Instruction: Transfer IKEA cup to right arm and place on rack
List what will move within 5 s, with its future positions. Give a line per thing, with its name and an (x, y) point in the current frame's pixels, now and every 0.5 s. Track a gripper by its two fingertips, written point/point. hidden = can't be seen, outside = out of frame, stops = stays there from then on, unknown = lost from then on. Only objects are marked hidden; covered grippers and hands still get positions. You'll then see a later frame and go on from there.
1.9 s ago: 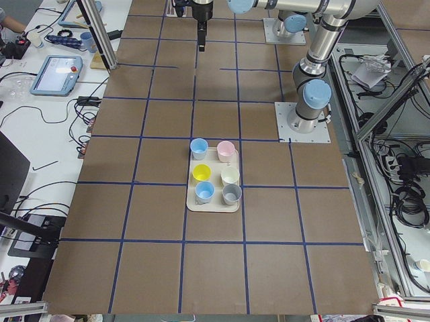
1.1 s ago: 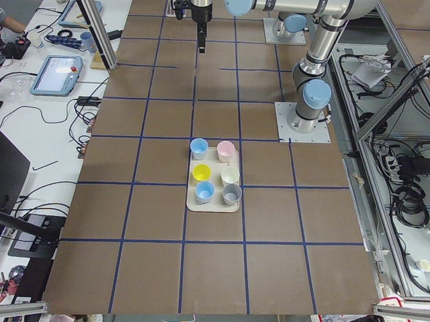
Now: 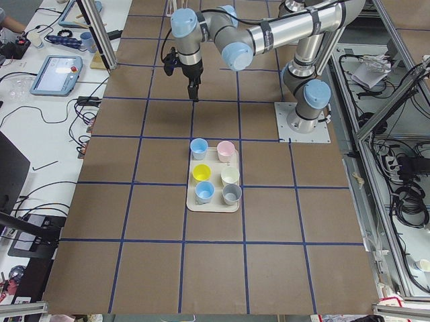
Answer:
pink plastic cup: (226, 152) (226, 152) (226, 152) (226, 152) (226, 152) (226, 152) (226, 152) (226, 152) (226, 148) (225, 143) (225, 131)
robot's left gripper: (196, 102)/(198, 85) (196, 131)/(199, 114) (211, 151)/(214, 134) (220, 157)/(222, 140) (222, 159)/(225, 142) (223, 161)/(226, 144) (223, 163)/(225, 146) (222, 163)/(225, 149) (225, 158)/(225, 156) (222, 155)/(222, 155) (222, 138)/(222, 138)

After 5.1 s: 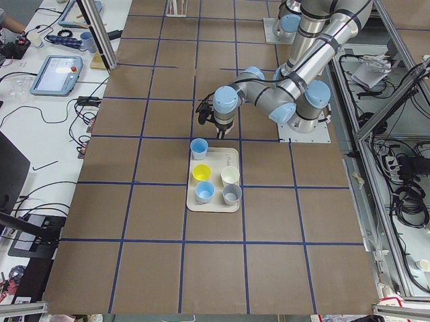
robot's left gripper: (223, 131)/(223, 131) (224, 101)/(224, 100) (219, 56)/(220, 55) (219, 23)/(219, 22) (217, 3)/(217, 3) outside outside outside outside outside outside

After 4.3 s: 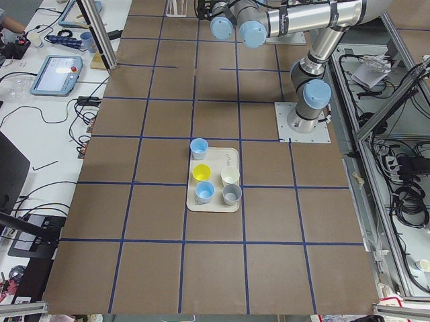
robot's left gripper: outside outside (220, 2)/outside (216, 5)/outside (218, 17)/outside (214, 45)/(218, 24) (206, 59)/(211, 44) (202, 50)/(207, 38) (193, 52)/(196, 41) (194, 51)/(198, 39) (199, 49)/(203, 37)
robot's right gripper: outside outside outside outside outside outside (209, 1)/(213, 5) (211, 1)/outside outside outside outside

